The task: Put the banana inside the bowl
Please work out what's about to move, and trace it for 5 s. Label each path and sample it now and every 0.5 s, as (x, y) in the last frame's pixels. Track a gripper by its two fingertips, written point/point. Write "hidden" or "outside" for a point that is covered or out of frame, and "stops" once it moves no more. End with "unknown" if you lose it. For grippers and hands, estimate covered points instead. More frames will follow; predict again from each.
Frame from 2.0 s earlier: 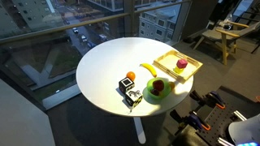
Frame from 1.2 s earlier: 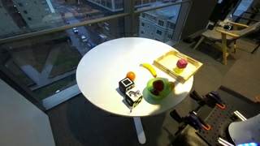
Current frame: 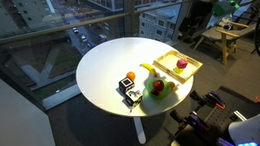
gripper: (190, 36)/(180, 40) (182, 42)/(172, 46) (181, 48)/(171, 51) (182, 50)/(172, 53) (180, 51)/(169, 54) (178, 50)/(168, 53) (178, 51)/(167, 54) (178, 51)/(167, 54) (178, 51)/(167, 54) (175, 53)/(165, 56) (170, 56)/(160, 60)

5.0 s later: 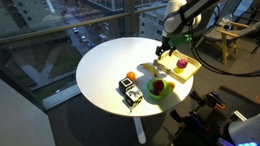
yellow banana: (149, 69) (149, 69) (149, 69) (149, 69) (149, 69) (150, 69) (150, 69) (150, 69) (151, 67) (151, 65) (152, 63)
gripper: (170, 56)/(160, 60) (166, 60)/(156, 63) (164, 62)/(154, 65) (163, 63)/(154, 67) (162, 65)/(153, 69) (161, 67)/(152, 70) (160, 68)/(152, 71) (160, 68)/(152, 72) (158, 71)/(154, 72) (158, 69)/(154, 70) (158, 65)/(154, 66)

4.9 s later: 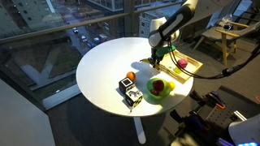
yellow banana: (152, 64) (155, 60) (158, 57) (160, 57) (160, 61) (159, 65) (158, 68) (156, 71) (159, 74) (161, 76) (162, 76)
gripper: (158, 66)/(154, 67) (160, 62)/(156, 63) (164, 59)/(160, 61) (168, 61)/(164, 62) (168, 64)/(164, 66) (167, 68)/(163, 70) (166, 71)/(162, 73) (165, 73)/(161, 76) (166, 76)/(163, 80) (169, 78)/(166, 81) (170, 78)/(167, 81)

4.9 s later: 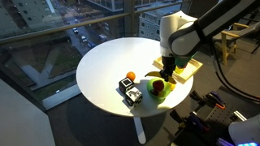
yellow banana: (162, 76) (162, 77) (162, 77) (160, 77) (156, 77) (154, 77) (155, 77) (156, 77) (157, 76) stops
gripper: (170, 78)/(167, 81) (171, 78)/(167, 81) (171, 78)/(167, 81) (169, 78)/(165, 81) (165, 78)/(161, 82) (162, 79)/(158, 82) (162, 79)/(159, 83) (164, 79)/(161, 82) (166, 78)/(162, 82) stops

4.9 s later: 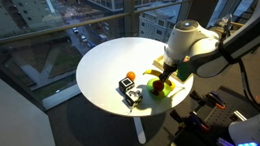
yellow banana: (158, 76) (158, 76) (158, 77) (159, 79) (159, 80) (159, 82) (158, 83) (157, 84) stops
gripper: (167, 78)/(163, 81) (167, 79)/(163, 82) (167, 79)/(163, 82) (168, 81)/(164, 85) (167, 82)/(164, 86) (168, 82)/(163, 86) (171, 79)/(161, 88) (171, 79)/(161, 88) (170, 85)/(161, 93) (170, 89)/(161, 97) (173, 78)/(164, 85)

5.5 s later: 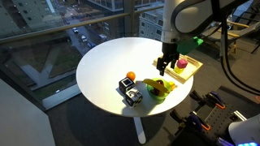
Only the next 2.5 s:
gripper: (173, 68)/(163, 75) (172, 60)/(161, 67) (173, 54)/(161, 60) (178, 51)/(166, 57) (182, 49)/(169, 56) (182, 49)/(169, 56)

